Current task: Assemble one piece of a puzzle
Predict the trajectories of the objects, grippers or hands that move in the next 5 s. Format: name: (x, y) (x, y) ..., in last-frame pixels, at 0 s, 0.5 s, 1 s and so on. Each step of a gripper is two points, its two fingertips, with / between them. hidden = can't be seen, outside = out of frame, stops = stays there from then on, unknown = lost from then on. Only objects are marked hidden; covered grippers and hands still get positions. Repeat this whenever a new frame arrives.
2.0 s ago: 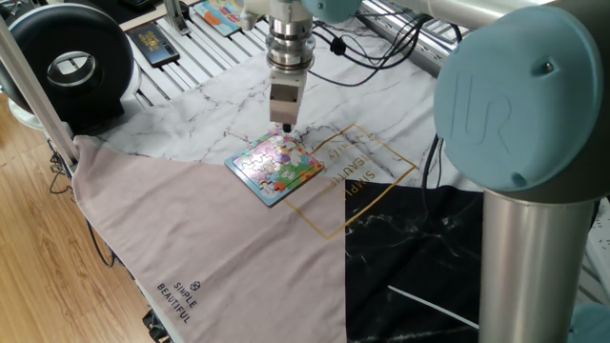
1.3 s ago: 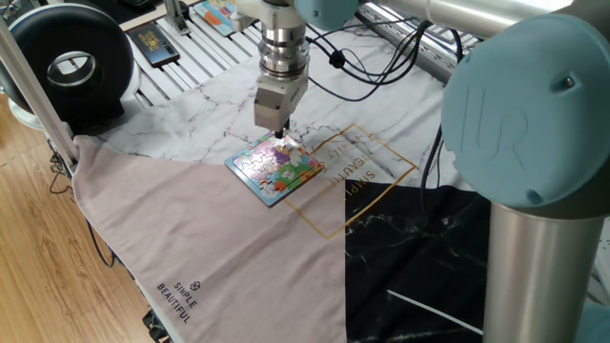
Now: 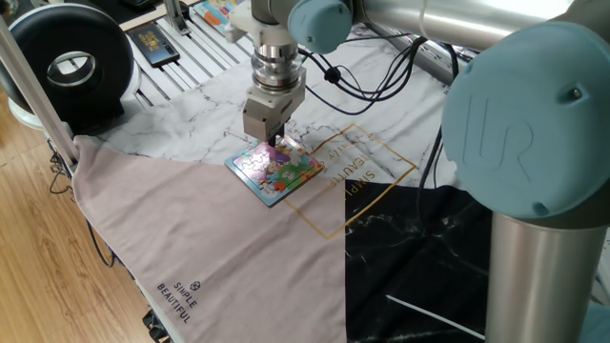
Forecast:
gripper: (277, 138)/(279, 136) (280, 139)/(282, 137) (276, 141)/(278, 139) (277, 147)/(280, 145) (274, 162)/(276, 160) (270, 169)/(273, 167) (271, 167)/(273, 165) (269, 155)/(272, 153) (272, 147)/(274, 145) (276, 151)/(278, 149) (274, 165)/(277, 164)

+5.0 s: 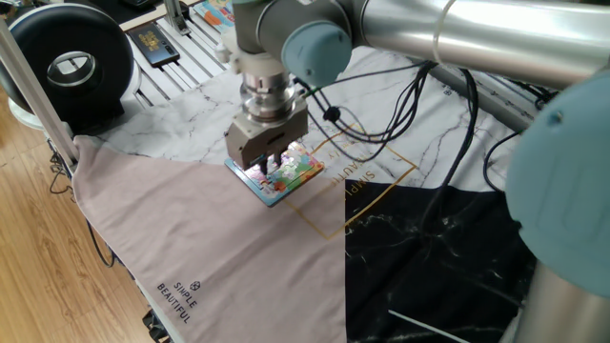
gripper: (271, 169)/(274, 167) (266, 183)/(269, 182) (270, 187)/(274, 186) (270, 185)/(273, 183) (262, 179)/(265, 178) (255, 173)/(258, 171) (258, 175)/(261, 173) (269, 182)/(271, 180) (271, 186)/(274, 184) stops

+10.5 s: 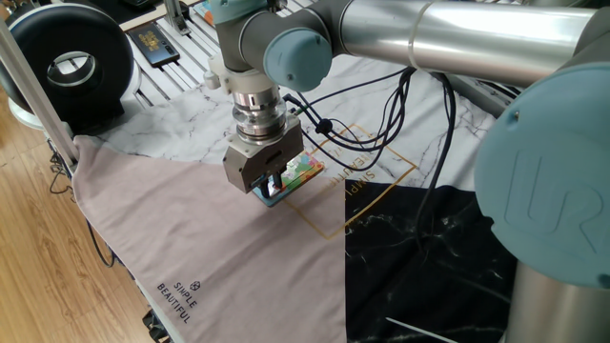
gripper: (274, 189)/(277, 187) (275, 190)/(278, 187) (272, 191)/(280, 185) (271, 191)/(279, 184) (267, 194)/(283, 181) stops

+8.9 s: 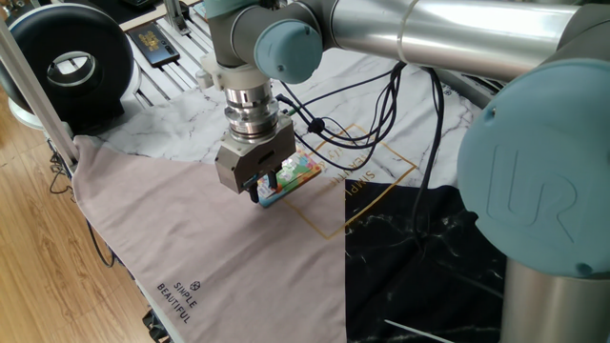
gripper: (259, 198)/(276, 185) (258, 198)/(275, 186) (257, 197)/(274, 184) (256, 197)/(273, 184) (255, 198)/(272, 185) (255, 198)/(272, 186) (256, 198)/(272, 185) (249, 194)/(265, 182) stops

